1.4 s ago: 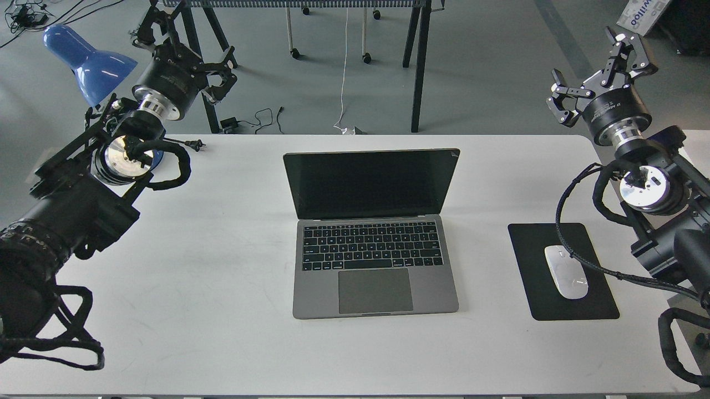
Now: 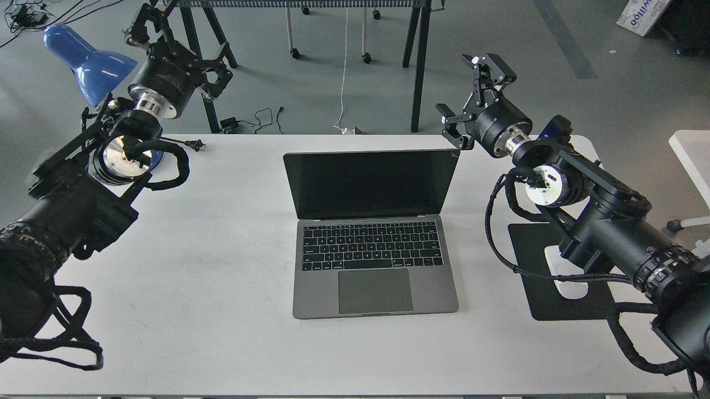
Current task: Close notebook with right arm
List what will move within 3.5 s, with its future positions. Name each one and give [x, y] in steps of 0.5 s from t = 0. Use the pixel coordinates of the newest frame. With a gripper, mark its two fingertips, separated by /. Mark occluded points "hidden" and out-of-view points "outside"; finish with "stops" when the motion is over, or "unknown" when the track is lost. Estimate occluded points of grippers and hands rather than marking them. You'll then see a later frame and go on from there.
gray laptop: [373, 233] [373, 246] [375, 260] [375, 266] stops
robot's right gripper: [465, 57]/[441, 102] [443, 95]/[424, 138] [435, 126]/[418, 170] [426, 166]/[411, 210] [425, 204]/[417, 245] [428, 219]/[425, 260] [433, 195]/[427, 236] [554, 29]/[513, 77]

